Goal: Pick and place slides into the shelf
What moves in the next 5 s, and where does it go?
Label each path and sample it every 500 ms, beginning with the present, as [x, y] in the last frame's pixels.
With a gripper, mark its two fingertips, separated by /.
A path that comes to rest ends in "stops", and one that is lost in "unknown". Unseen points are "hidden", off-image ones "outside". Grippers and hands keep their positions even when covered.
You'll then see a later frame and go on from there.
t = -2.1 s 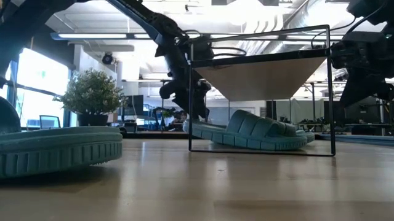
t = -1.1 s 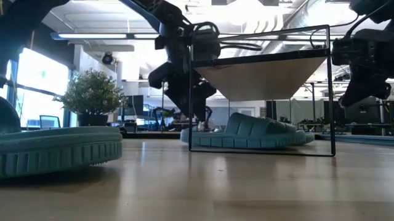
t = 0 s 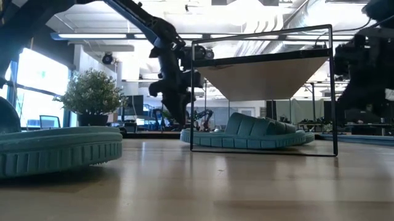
teal slide sandal: [248, 133] [248, 133] [249, 133] [257, 134] [265, 134] [268, 134] stops
robot's left gripper: [183, 124]/[182, 124] [177, 134]/[176, 134] [184, 137]/[183, 136] [191, 136]/[190, 136] [195, 135]/[195, 135] [198, 134]/[197, 134] [185, 137]/[184, 137] [180, 114]/[179, 114] [165, 62]/[164, 61] outside [31, 12]/[29, 10]
robot's right gripper: [336, 110]/[336, 110] [323, 117]/[323, 117] [317, 121]/[317, 121] [319, 135]/[319, 135] [316, 138]/[316, 138] [312, 135]/[312, 135] [314, 130]/[314, 130] [321, 110]/[321, 110] [324, 84]/[324, 84] [326, 65]/[326, 65] [307, 45]/[307, 45]

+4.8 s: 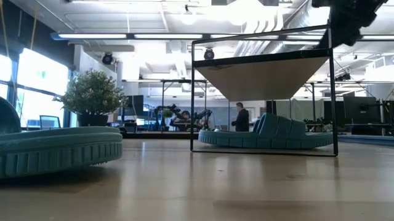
teal slide sandal: [28, 145] [28, 145] [28, 145] [26, 144] [17, 141] [10, 141] stops
robot's left gripper: [73, 6]/[72, 4] outside outside outside outside outside outside outside outside outside outside
robot's right gripper: [316, 55]/[316, 55] [295, 28]/[295, 28] [295, 20]/[295, 20] [294, 21]/[293, 22] [295, 21]/[294, 23] [296, 21]/[295, 22] [297, 20]/[296, 21] [300, 18]/[299, 19] [300, 18]/[299, 20] [300, 17]/[298, 19] [307, 21]/[306, 23]

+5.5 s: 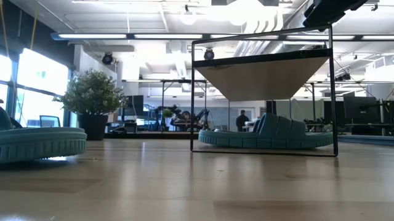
teal slide sandal: [11, 140] [11, 140] [11, 140] [11, 140] [11, 140] [20, 139] [33, 138] [42, 137] [48, 137] [54, 137] [55, 137]
robot's left gripper: outside outside outside outside outside outside outside outside outside [12, 112]/[7, 102] [23, 110]/[17, 101]
robot's right gripper: [306, 24]/[304, 26] [306, 26]/[305, 28] [305, 26]/[304, 28] [310, 23]/[309, 26] [310, 23]/[309, 26] [313, 22]/[312, 25] [313, 22]/[312, 24] [312, 22]/[311, 25] outside outside [155, 15]/[155, 15]

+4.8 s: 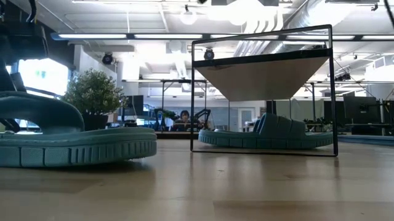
teal slide sandal: [54, 137] [56, 137] [58, 138] [65, 138] [69, 139] [69, 139] [69, 139] [60, 138] [49, 137] [37, 136] [35, 136]
robot's left gripper: [22, 111]/[16, 101] [26, 108]/[17, 100] [56, 66]/[45, 56] [77, 39]/[69, 31] [86, 8]/outside [66, 10]/[51, 4] [26, 30]/[5, 23] [39, 94]/[28, 97] [38, 96]/[28, 102] [36, 104]/[24, 108] [42, 102]/[29, 107]
robot's right gripper: outside [115, 70]/[115, 70] [141, 145]/[141, 145] [96, 131]/[96, 131] [75, 103]/[75, 103] [158, 49]/[158, 49] outside outside outside outside outside

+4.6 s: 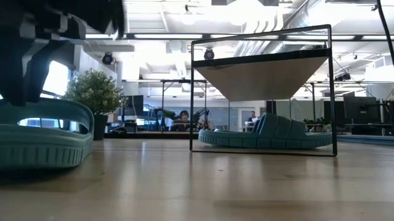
teal slide sandal: [35, 136] [35, 136] [35, 136] [38, 136] [44, 136] [49, 135] [47, 112] [51, 79] [80, 17] [93, 8] [94, 39]
robot's left gripper: [36, 103]/[24, 108] [45, 103]/[33, 109] [25, 101]/[10, 106] [46, 103]/[25, 116] [55, 93]/[41, 105] [65, 109]/[50, 122] [67, 116]/[61, 121] [88, 78]/[88, 78] outside outside outside

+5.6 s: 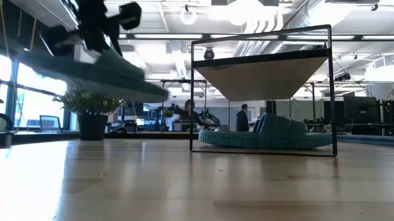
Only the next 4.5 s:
teal slide sandal: [95, 77] [115, 100] [135, 123] [140, 124] [153, 130] [152, 132] stops
robot's left gripper: [122, 63]/[122, 63] [133, 100]/[133, 100] [151, 107]/[151, 107] [153, 106]/[153, 106] [164, 112]/[164, 112] [168, 110]/[162, 115] [165, 108]/[153, 115] [145, 64]/[138, 66] [85, 46]/[85, 46] [78, 115]/[78, 115]

